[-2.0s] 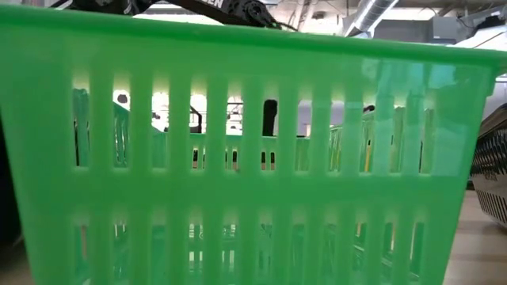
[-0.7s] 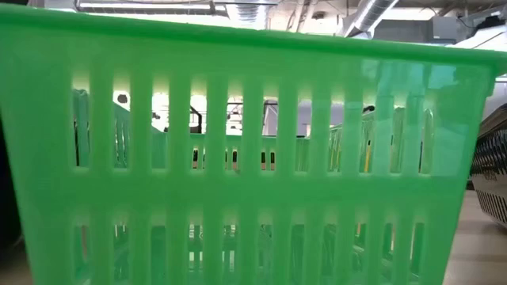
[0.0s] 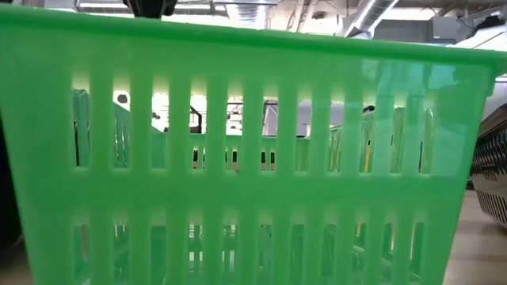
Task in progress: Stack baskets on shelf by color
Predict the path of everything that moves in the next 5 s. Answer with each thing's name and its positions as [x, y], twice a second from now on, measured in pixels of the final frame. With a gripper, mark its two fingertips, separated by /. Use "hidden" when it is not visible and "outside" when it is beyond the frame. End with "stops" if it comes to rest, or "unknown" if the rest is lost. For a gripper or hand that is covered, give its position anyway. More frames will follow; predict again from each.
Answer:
green slotted plastic basket: [246, 170] [246, 170] [246, 170] [258, 171] [318, 173] [379, 176] stops
black slotted plastic basket: [4, 190] [4, 190] [4, 190] [24, 173] [123, 89] [222, 5] [218, 19] [213, 32] [214, 39] [217, 41] [216, 45]
robot's left gripper: [157, 33]/[159, 19] [77, 68]/[81, 59] [68, 105]/[68, 101] [40, 150]/[34, 148] [118, 130]/[118, 130] outside [194, 3]/[194, 3] [190, 15]/[190, 15] [192, 25]/[192, 25] [195, 25]/[195, 25] [199, 29]/[199, 29]
robot's right gripper: outside outside outside outside outside outside outside [261, 23]/[261, 28] outside outside/[293, 2] [256, 8]/[258, 19]

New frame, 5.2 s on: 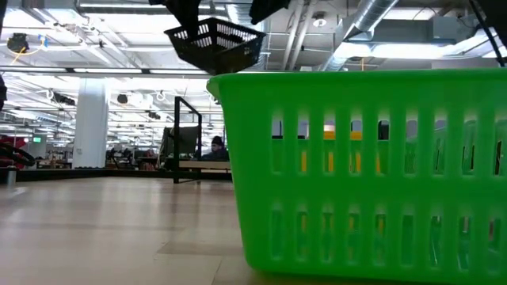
black slotted plastic basket: [215, 46] [215, 47] [217, 47] [246, 44] [257, 83] [270, 106] [271, 128] [270, 132] [269, 141] [268, 146] [268, 146]
robot's left gripper: [195, 31]/[195, 31] [194, 32]/[194, 32] [201, 33]/[201, 33] [231, 34]/[231, 34] [256, 71]/[256, 71] [268, 91]/[268, 91] [271, 98]/[271, 98] [271, 99]/[271, 99] [270, 100]/[268, 101] [268, 61]/[270, 60] outside
robot's right gripper: [250, 18]/[253, 26] [283, 16]/[283, 26] [299, 4]/[300, 12] outside outside outside outside outside outside outside outside

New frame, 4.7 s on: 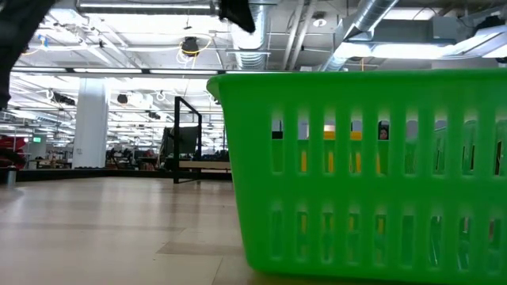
black slotted plastic basket: [268, 146] [268, 146] [268, 146] [268, 146] [268, 146] [268, 146] [268, 146] [268, 146] [268, 146] [274, 146] [283, 146]
robot's left gripper: [253, 26]/[254, 25] outside outside outside stops
robot's right gripper: outside [311, 13]/[311, 13] [256, 84]/[256, 84] [255, 120]/[255, 120] [267, 124]/[267, 124] [266, 122]/[266, 122] [270, 129]/[270, 129] [277, 144]/[277, 144] [282, 146]/[282, 146] [287, 147]/[287, 147] [281, 128]/[281, 128]

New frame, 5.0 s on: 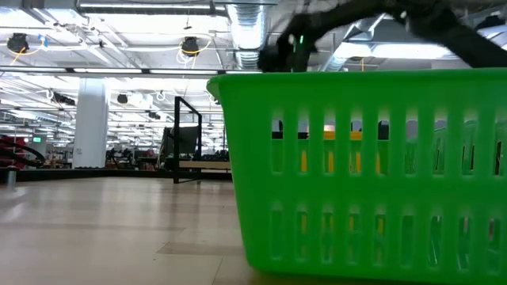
green slotted plastic basket: hidden hidden hidden hidden hidden hidden hidden [163, 24] [221, 71] [220, 116] [220, 133]
robot's left gripper: outside outside [80, 30]/[80, 30] [4, 78]/[2, 75] outside outside [87, 56]/[87, 56] outside [230, 60]/[230, 60] [235, 106]/[235, 106] [234, 120]/[234, 120]
robot's right gripper: [281, 128]/[281, 128] outside outside outside outside outside outside outside outside outside outside

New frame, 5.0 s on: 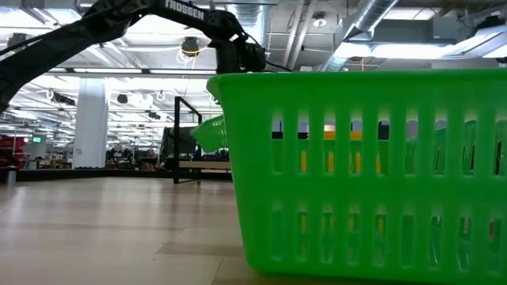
green slotted plastic basket: [220, 133] [221, 141] [222, 146] stops
robot's left gripper: [234, 120]/[234, 120] [233, 138]/[233, 138] [238, 138]/[238, 138] [231, 121]/[231, 121] outside outside outside outside outside outside outside
robot's right gripper: outside outside outside outside outside outside/[321, 6] [372, 5]/[375, 15] [440, 2]/[448, 10] outside outside outside

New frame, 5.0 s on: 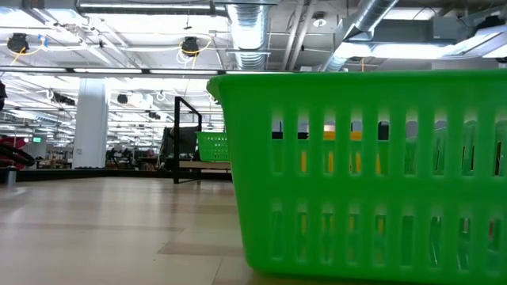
green slotted plastic basket: [379, 176] [379, 176] [379, 176] [379, 176] [379, 176] [367, 174] [352, 172] [337, 169] stops
green slotted plastic basket: hidden hidden hidden hidden hidden hidden hidden [479, 97] [428, 63] [377, 28] [366, 19]
robot's left gripper: outside outside outside outside outside outside outside outside [247, 20]/[247, 15] outside outside
robot's right gripper: outside outside outside outside outside outside outside outside [404, 2]/[404, 2] [394, 9]/[394, 9] outside

